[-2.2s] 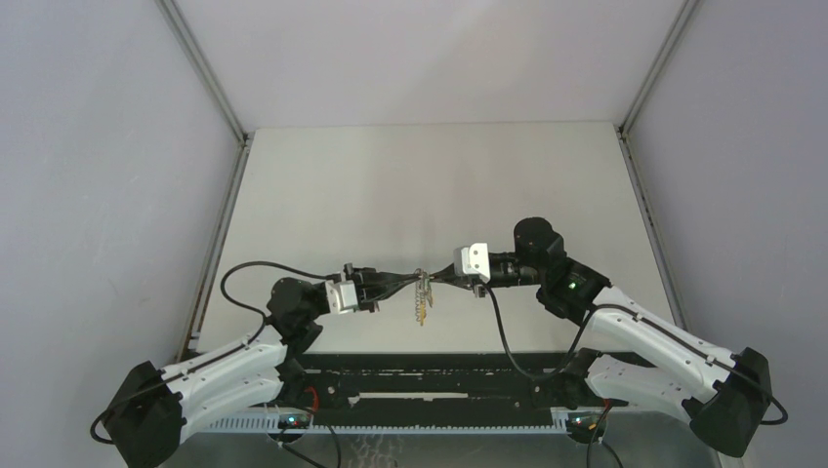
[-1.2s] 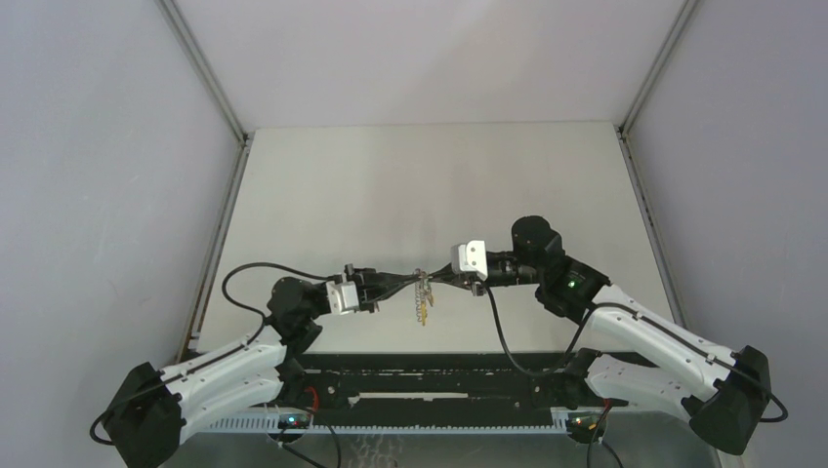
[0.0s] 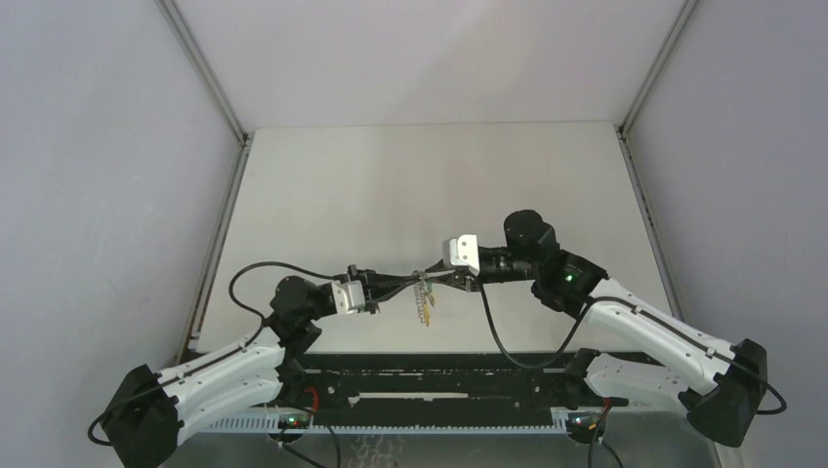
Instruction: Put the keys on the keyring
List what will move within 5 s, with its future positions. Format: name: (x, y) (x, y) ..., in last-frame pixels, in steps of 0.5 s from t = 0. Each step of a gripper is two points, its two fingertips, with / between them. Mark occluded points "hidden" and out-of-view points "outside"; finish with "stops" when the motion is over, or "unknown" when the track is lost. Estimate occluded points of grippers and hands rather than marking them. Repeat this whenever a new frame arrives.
robot's left gripper: (420, 277)/(420, 277) (420, 277)/(420, 277) (420, 277)/(420, 277) (420, 278)/(420, 278) (421, 281)/(421, 281) (419, 274)/(419, 274) (418, 264)/(418, 264) (416, 259)/(416, 259) (414, 259)/(414, 259) (417, 264)/(417, 264) (419, 267)/(419, 267)
robot's right gripper: (424, 280)/(424, 273) (431, 282)/(431, 276) (432, 279)/(432, 278) (431, 279)/(431, 278) (428, 277)/(428, 277) (428, 282)/(428, 282) (423, 282)/(423, 281) (438, 269)/(439, 257) (429, 266)/(429, 253) (425, 269)/(424, 259) (425, 268)/(424, 262)

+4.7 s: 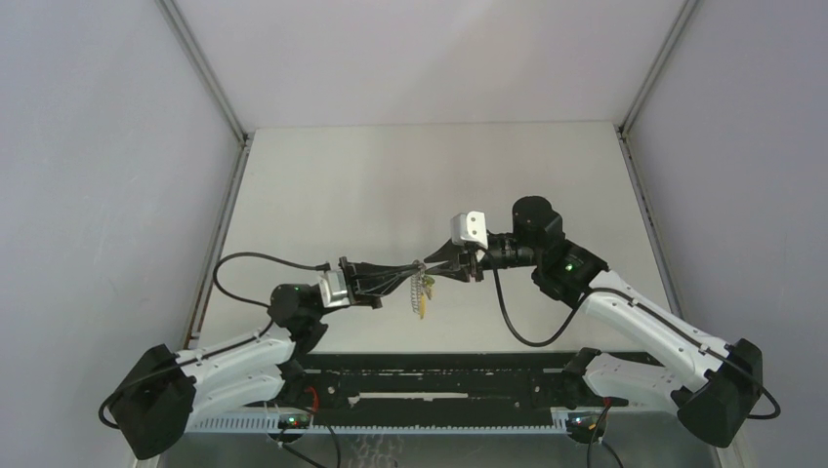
keyring with coil and tagged keys: (420, 288) (423, 289) (426, 290) (442, 274) (449, 273) (447, 277) (442, 281) (440, 289) (441, 293) (438, 297) (436, 299)
robot's left gripper: (418, 266)/(418, 266) (420, 267)/(420, 267) (421, 268)/(421, 268) (413, 248)/(422, 267) (420, 253)/(429, 270) (431, 262)/(439, 279) (435, 263)/(442, 282) (430, 260)/(435, 278) (434, 270)/(436, 283) (437, 274)/(437, 279) (438, 278)/(439, 283)
robot's right gripper: (424, 269)/(424, 261) (425, 268)/(425, 265) (426, 268)/(426, 267) (445, 243)/(445, 243) (456, 256)/(456, 256) (454, 256)/(454, 255) (448, 261)/(448, 260) (443, 273)/(443, 273) (441, 274)/(441, 273) stops

